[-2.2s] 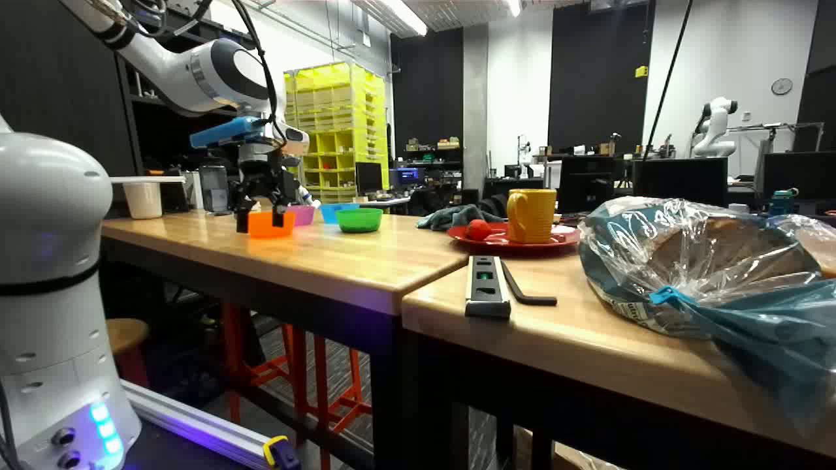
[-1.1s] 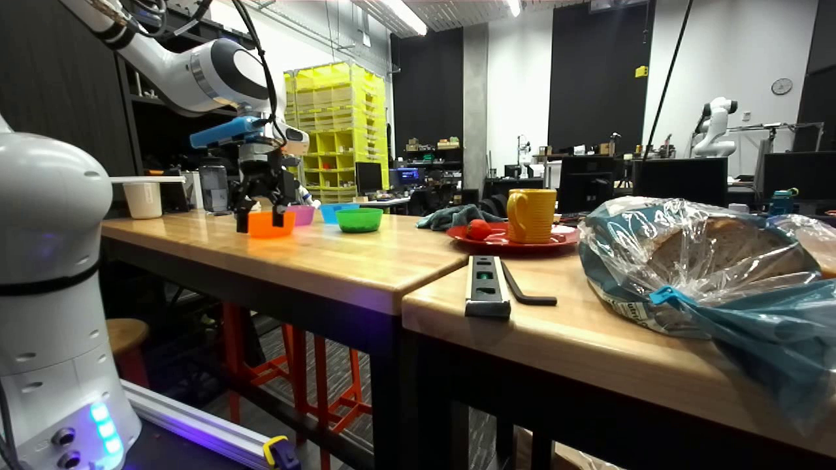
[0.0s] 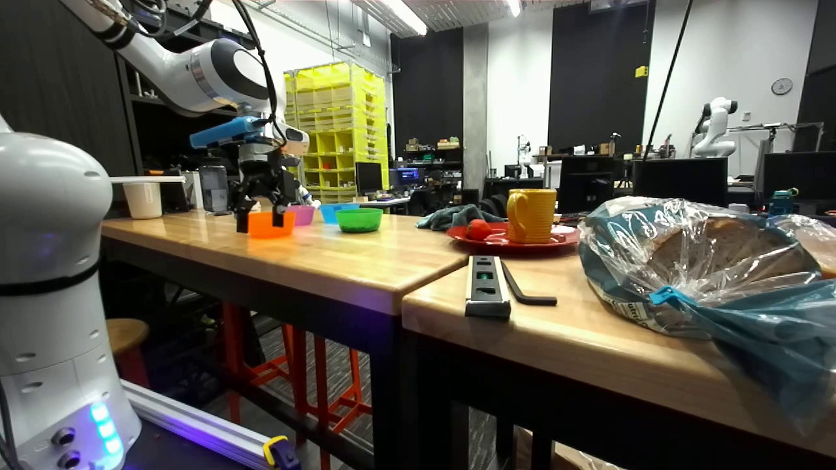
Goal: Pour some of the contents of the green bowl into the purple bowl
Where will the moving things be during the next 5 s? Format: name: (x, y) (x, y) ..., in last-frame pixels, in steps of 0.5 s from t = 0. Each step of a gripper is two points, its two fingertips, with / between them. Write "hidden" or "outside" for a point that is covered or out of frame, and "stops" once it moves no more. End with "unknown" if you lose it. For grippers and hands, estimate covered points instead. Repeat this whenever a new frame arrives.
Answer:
gripper: (278, 229)/(245, 234) (278, 229)/(245, 234) (279, 229)/(246, 234) (293, 221)/(262, 224) (323, 204)/(292, 207) (353, 194)/(323, 196) (362, 191)/(332, 193) (362, 191)/(332, 193) (362, 191)/(332, 193) (364, 193)/(334, 195) (378, 203)/(348, 204)

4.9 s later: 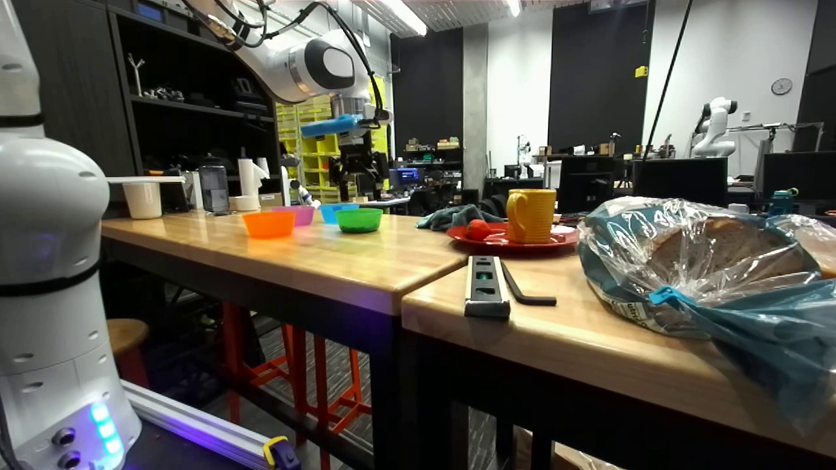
green bowl: (359, 219) (359, 219) (359, 219) (356, 221) (349, 220) (343, 218) (337, 214) (328, 203) (320, 193) (314, 189) (308, 187)
gripper: (377, 202)/(346, 203) (385, 210)/(358, 210) (384, 215)/(372, 215) (373, 221)/(369, 221) (367, 216)/(366, 216) (362, 213)/(361, 212) (353, 211)/(352, 211) (344, 197)/(343, 197) (338, 186)/(337, 186) (330, 184)/(329, 184) (323, 180)/(322, 180)

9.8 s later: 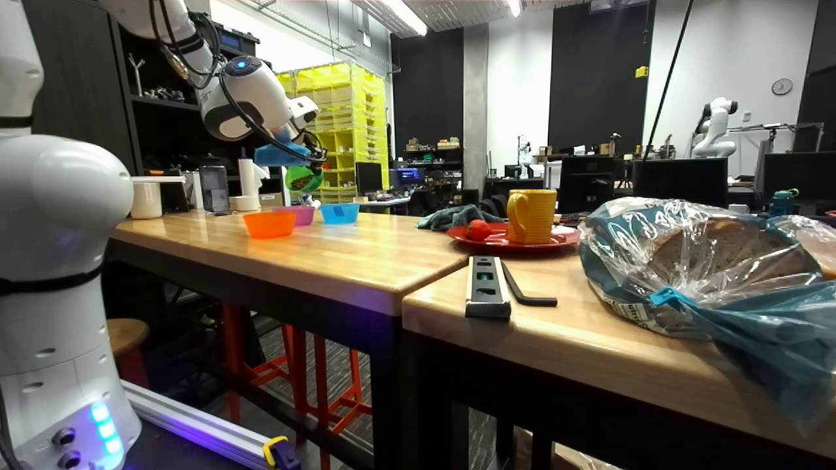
green bowl: (302, 178) (307, 176) (304, 168) (304, 176) (304, 180) (307, 173) (303, 169) (298, 170) (296, 171) (297, 167) (299, 161)
gripper: (318, 174)/(317, 174) (323, 172)/(321, 172) (319, 164)/(318, 165) (315, 171)/(314, 171) (322, 176)/(321, 176) (318, 172)/(317, 173) (321, 161)/(320, 161) (315, 161)/(314, 161) (310, 167)/(308, 167) (313, 164)/(312, 164) (314, 156)/(312, 156)

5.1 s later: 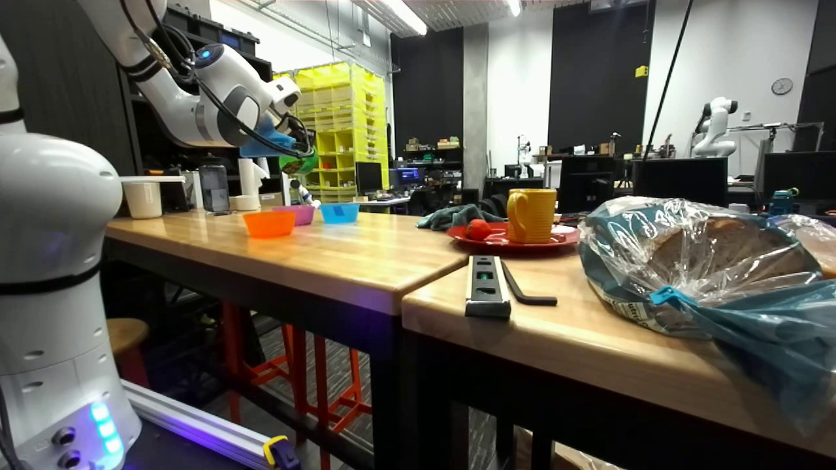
gripper: (313, 155)/(311, 155) (309, 158)/(308, 158) (312, 159)/(311, 159) (311, 165)/(310, 165) (310, 169)/(309, 169) (307, 168)/(305, 168) (309, 168)/(308, 168) (311, 177)/(310, 177) (313, 159)/(311, 159) (313, 150)/(312, 150) (312, 146)/(311, 146)

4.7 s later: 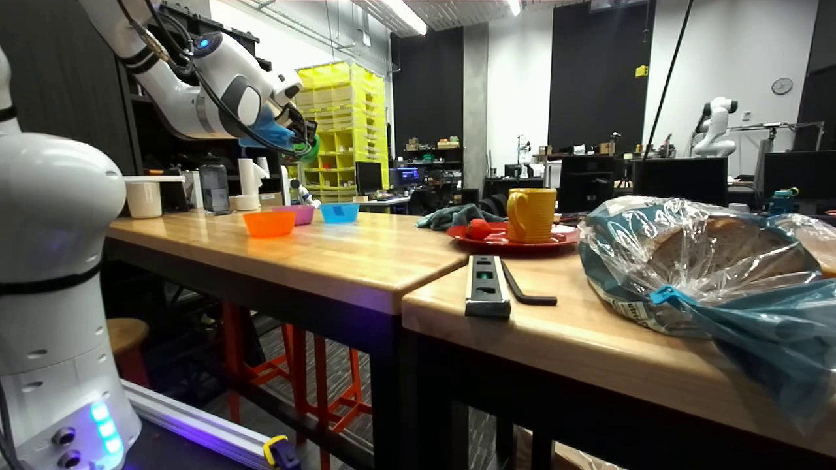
green bowl: (300, 148) (299, 149) (297, 164) (297, 182) (298, 180) (310, 176) (316, 178) (329, 184) (341, 190) (355, 195) (370, 201)
gripper: (314, 145)/(313, 145) (312, 147)/(310, 147) (312, 153)/(311, 153) (312, 187)/(311, 187) (315, 176)/(314, 176) (328, 171)/(327, 171) (336, 173)/(334, 173) (349, 178)/(347, 178) (360, 184)/(359, 184) (370, 193)/(369, 193) (383, 198)/(382, 197)

